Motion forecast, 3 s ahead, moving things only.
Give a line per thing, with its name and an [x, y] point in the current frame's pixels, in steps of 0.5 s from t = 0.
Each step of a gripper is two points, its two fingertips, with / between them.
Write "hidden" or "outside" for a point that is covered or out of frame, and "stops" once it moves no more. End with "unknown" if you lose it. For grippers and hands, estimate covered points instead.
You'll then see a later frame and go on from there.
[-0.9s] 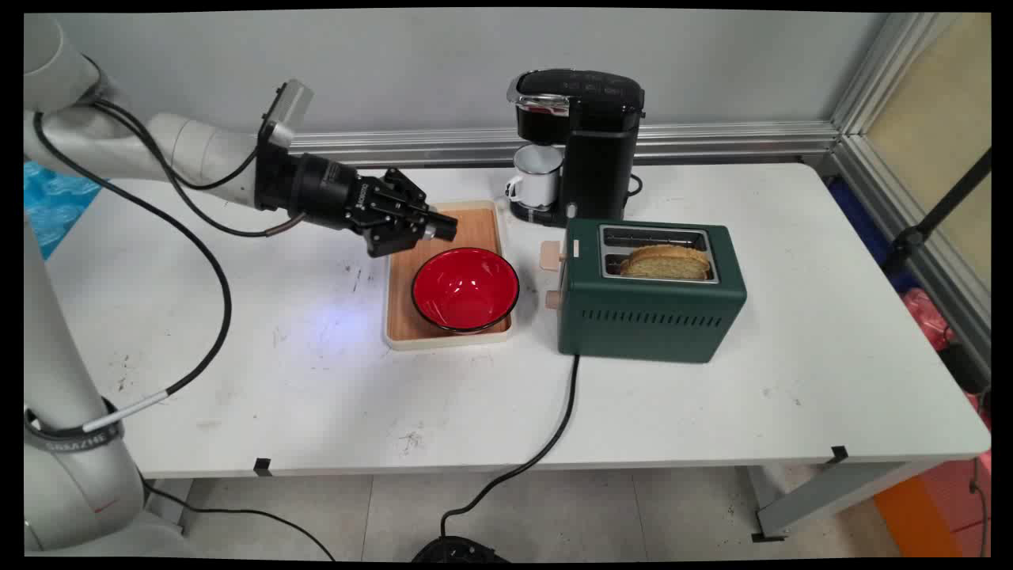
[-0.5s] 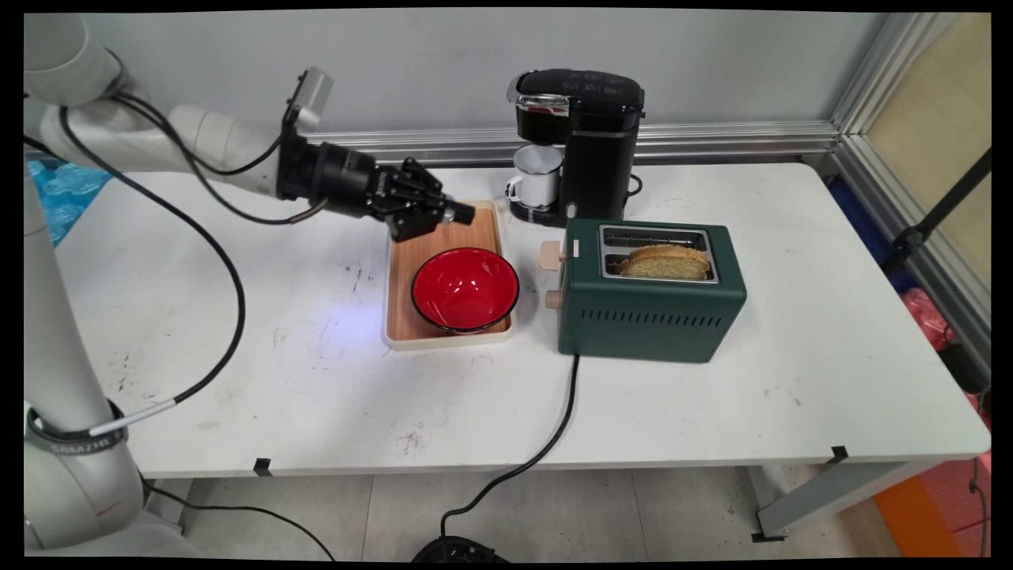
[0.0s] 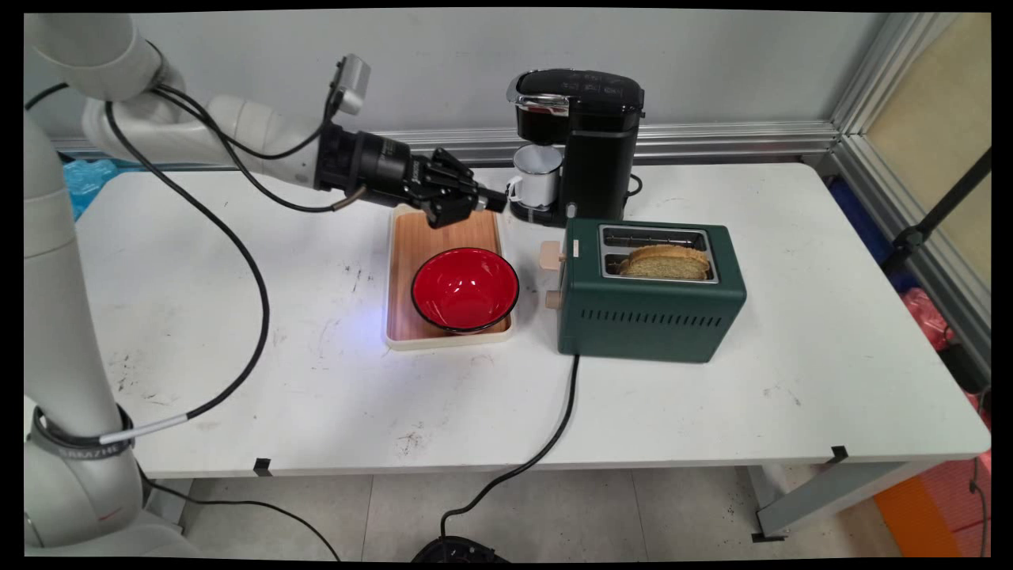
beige toaster lever: [551, 255] [551, 255] [551, 255] [551, 255] [551, 263] [550, 272] [549, 279]
black robot gripper: [502, 206]/[505, 198] [519, 230]/[522, 222] [532, 245]/[535, 237] [545, 255]/[548, 247] [553, 262]/[556, 254] [556, 270]/[559, 262] [554, 275]/[557, 268]

